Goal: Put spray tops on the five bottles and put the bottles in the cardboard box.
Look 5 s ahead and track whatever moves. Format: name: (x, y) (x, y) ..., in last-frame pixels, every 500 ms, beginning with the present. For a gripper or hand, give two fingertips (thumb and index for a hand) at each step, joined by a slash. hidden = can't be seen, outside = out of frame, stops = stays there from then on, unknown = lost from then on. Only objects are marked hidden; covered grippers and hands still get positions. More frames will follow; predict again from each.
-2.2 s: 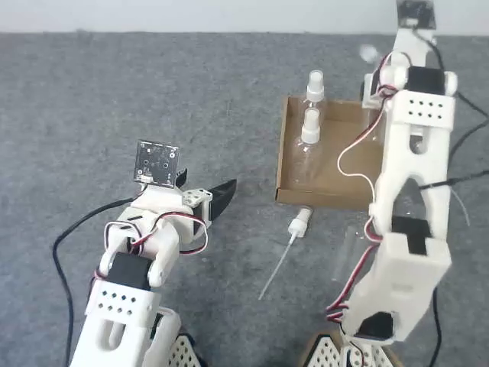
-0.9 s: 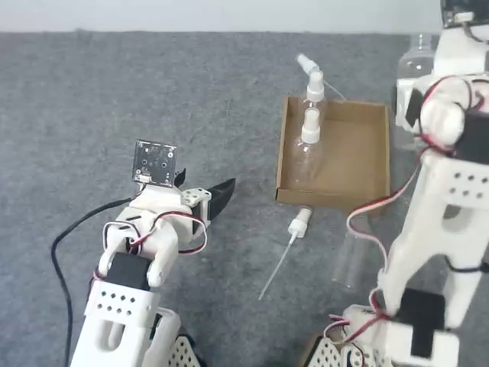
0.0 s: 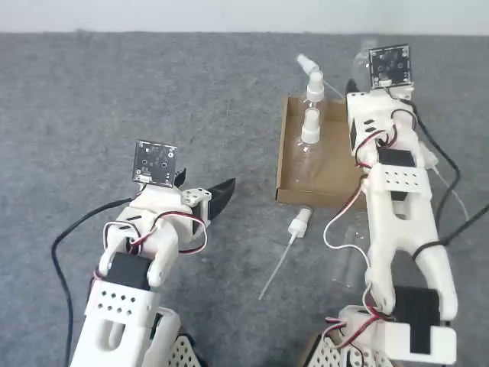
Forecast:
clear plastic bottle: (368, 86) (366, 91) (364, 100) (373, 100) (406, 114) (442, 142) hidden hidden (457, 209) stops
white spray top with tube: (438, 172) (438, 172) (438, 172) (438, 172) (438, 172) hidden (437, 169) (442, 161) stops
left gripper: (185, 168)/(235, 178) (185, 166)/(235, 176) (185, 165)/(235, 175) (185, 165)/(235, 175) (186, 165)/(235, 175) (184, 165)/(234, 174) (170, 167)/(220, 174) (131, 180)/(182, 176) (102, 204)/(151, 191) (105, 220)/(152, 212) (106, 227)/(152, 221)
right gripper: (351, 80)/(387, 79) (349, 83)/(384, 83) (346, 94)/(380, 94) (355, 93)/(389, 93) (387, 107)/(424, 108) (426, 164)/(462, 161) (433, 206)/(465, 196) (430, 212)/(470, 202) (421, 224)/(458, 215) (413, 238)/(434, 234) (413, 239)/(432, 236)

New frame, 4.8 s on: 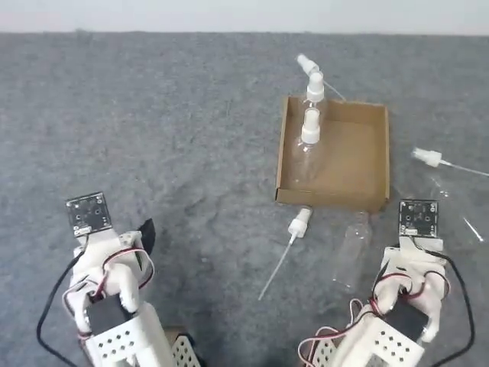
white spray top with tube: (316, 72) (316, 72) (316, 72) (318, 73) hidden hidden (452, 255) stops
human hand: outside outside (455, 125)/(456, 110) (350, 98)/(350, 88) outside outside outside outside outside outside outside

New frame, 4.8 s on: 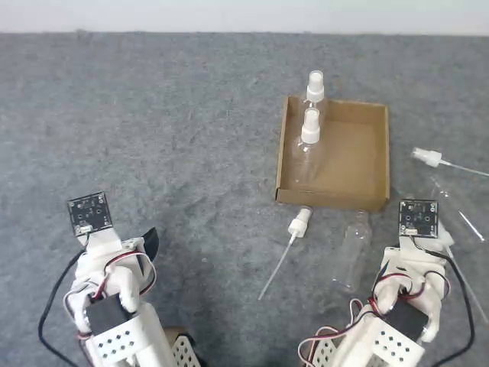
left gripper: (109, 230)/(154, 227) (109, 230)/(154, 227) (109, 230)/(154, 227) (117, 230)/(163, 228) (147, 228)/(193, 232) (147, 228)/(193, 232) (153, 215)/(197, 224) (181, 203)/(219, 217) (271, 208)/(297, 225) (276, 212)/(300, 227) (257, 199)/(286, 213)
right gripper: (413, 239)/(432, 236) (413, 239)/(432, 236) (413, 239)/(432, 236) (412, 235)/(433, 232) (409, 219)/(442, 209) (453, 182)/(480, 167) (453, 184)/(477, 169) (444, 196)/(470, 179) (453, 203)/(483, 184) (463, 200)/(486, 183) (447, 182)/(469, 168)

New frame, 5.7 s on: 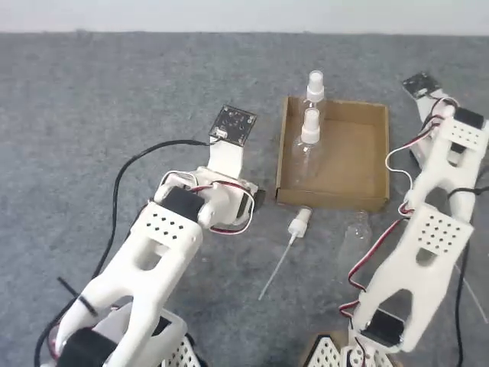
white spray top with tube: hidden hidden hidden hidden (236, 216) (231, 213) (230, 214) (225, 214) (218, 214) (210, 213) (196, 209)
left gripper: (228, 182)/(265, 193) (228, 182)/(265, 193) (209, 174)/(248, 182) (177, 166)/(217, 169) (138, 168)/(176, 170) (162, 177)/(199, 182) (194, 178)/(232, 183) (203, 179)/(233, 183) (208, 181)/(229, 183) (210, 178)/(224, 179) (199, 156)/(216, 157)
right gripper: (424, 158)/(443, 148) (461, 116)/(475, 112) (442, 111)/(457, 107) (294, 176)/(309, 171) (225, 179)/(240, 176) (241, 182)/(259, 178) (338, 187)/(361, 179) (388, 197)/(412, 186) (431, 207)/(454, 194) (465, 214)/(487, 199) (461, 205)/(487, 191)

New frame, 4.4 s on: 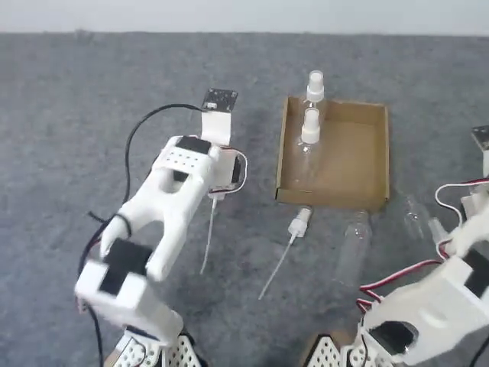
clear plastic bottle: (471, 224) (473, 218) (441, 176) (326, 152) (224, 205) (216, 214) (215, 218) (216, 219) (220, 208) (234, 191) (248, 169)
white spray top with tube: (213, 213) (199, 210) (170, 185) (135, 143) (132, 130) (139, 121) (140, 117) (153, 132) (189, 155) (221, 154) (239, 132)
left gripper: (212, 182)/(226, 183) (201, 160)/(218, 161) (164, 127)/(186, 127) (112, 90)/(138, 89) (103, 76)/(131, 73) (111, 69)/(136, 65) (110, 63)/(135, 59) (127, 81)/(152, 76) (170, 114)/(194, 113) (168, 130)/(201, 131) (146, 143)/(194, 147)
right gripper: (466, 216)/(487, 200) (462, 207)/(487, 193) (424, 167)/(455, 153) (308, 151)/(341, 130) (208, 210)/(235, 179) (193, 220)/(219, 186) (189, 226)/(215, 192) (192, 228)/(216, 195) (198, 216)/(224, 183) (211, 191)/(244, 167) (221, 158)/(262, 146)

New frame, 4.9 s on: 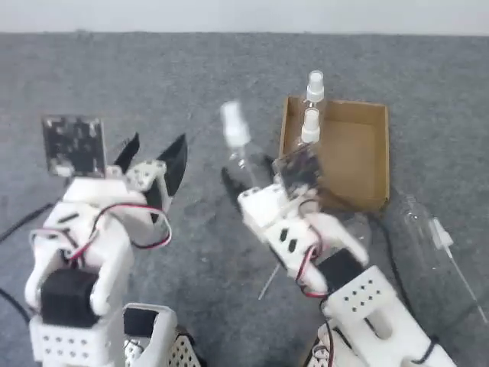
clear plastic bottle: (249, 179) (239, 139) (228, 151) (313, 136) (379, 102) (381, 95) (371, 103) (366, 107) (367, 109) (366, 111) (365, 113)
white spray top with tube: (241, 143) (229, 99) (218, 112) (311, 93) (382, 60) (388, 60) (379, 71) (371, 76) (373, 78) (371, 82) (369, 85)
left gripper: (138, 133)/(185, 134) (176, 174)/(226, 189) (188, 171)/(244, 203) (186, 171)/(246, 197) (185, 175)/(246, 194) (186, 178)/(246, 197) (186, 178)/(246, 197) (186, 178)/(246, 197) (186, 178)/(246, 197) (183, 178)/(243, 195) (179, 177)/(240, 192)
right gripper: (223, 168)/(264, 155) (213, 132)/(254, 119) (202, 146)/(240, 132) (285, 120)/(333, 113) (356, 79)/(401, 80) (363, 71)/(399, 77) (355, 81)/(389, 87) (348, 87)/(383, 92) (350, 89)/(384, 94) (349, 93)/(383, 98) (347, 97)/(382, 101)

